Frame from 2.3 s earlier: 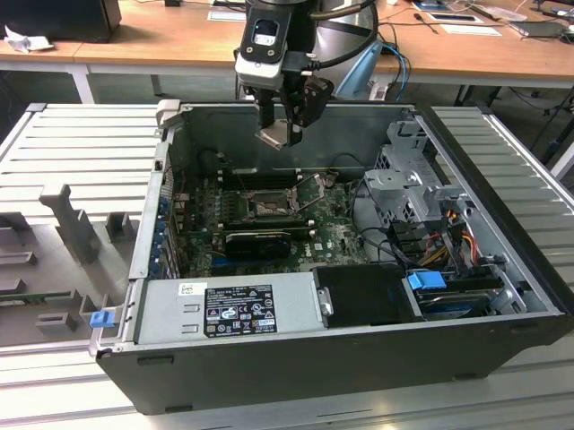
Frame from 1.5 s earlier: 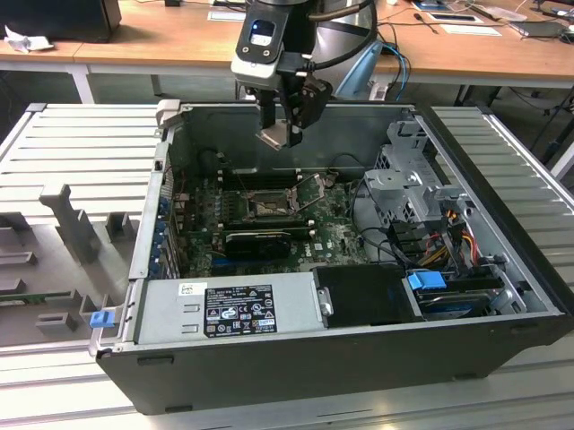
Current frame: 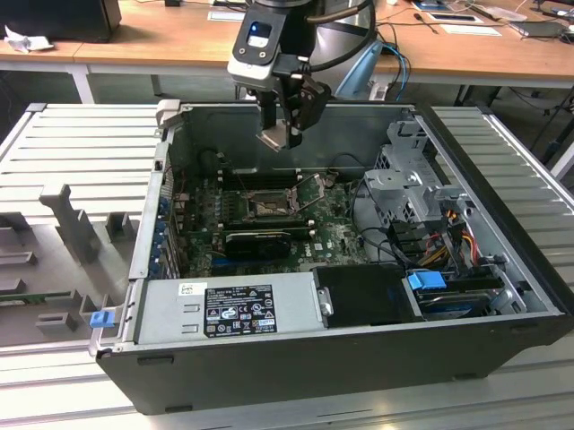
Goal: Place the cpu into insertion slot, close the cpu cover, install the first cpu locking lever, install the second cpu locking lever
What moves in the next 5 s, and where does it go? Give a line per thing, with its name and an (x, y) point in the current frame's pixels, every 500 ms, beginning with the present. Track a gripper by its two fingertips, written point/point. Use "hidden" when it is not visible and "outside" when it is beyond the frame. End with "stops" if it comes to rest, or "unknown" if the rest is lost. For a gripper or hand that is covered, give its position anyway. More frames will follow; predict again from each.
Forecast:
silver CPU chip: (277, 135) (278, 135) (278, 135) (278, 136) (279, 138) (279, 140) (280, 143) (279, 153) (278, 160) (278, 167) (278, 171)
gripper: (292, 147)/(271, 131) (292, 147)/(271, 132) (291, 148)/(272, 132) (291, 149)/(272, 133) (291, 151)/(275, 134) (290, 153)/(277, 135) (289, 158)/(278, 140) (288, 167)/(278, 148) (285, 175)/(279, 156) (285, 180)/(278, 161) (284, 182)/(278, 163)

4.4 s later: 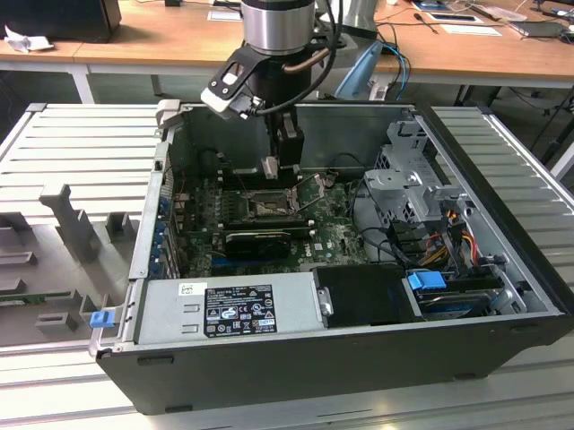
silver CPU chip: (278, 166) (278, 170) (278, 175) (278, 179) (278, 184) (277, 188) (276, 190) (275, 192) (272, 195) (271, 198) (270, 200)
gripper: (285, 179)/(278, 160) (284, 182)/(278, 163) (284, 184)/(278, 164) (282, 190)/(279, 171) (280, 197)/(278, 177) (279, 200)/(277, 181) (279, 201)/(276, 183) (277, 204)/(274, 186) (273, 206)/(270, 188) (272, 210)/(270, 192) (272, 211)/(270, 193)

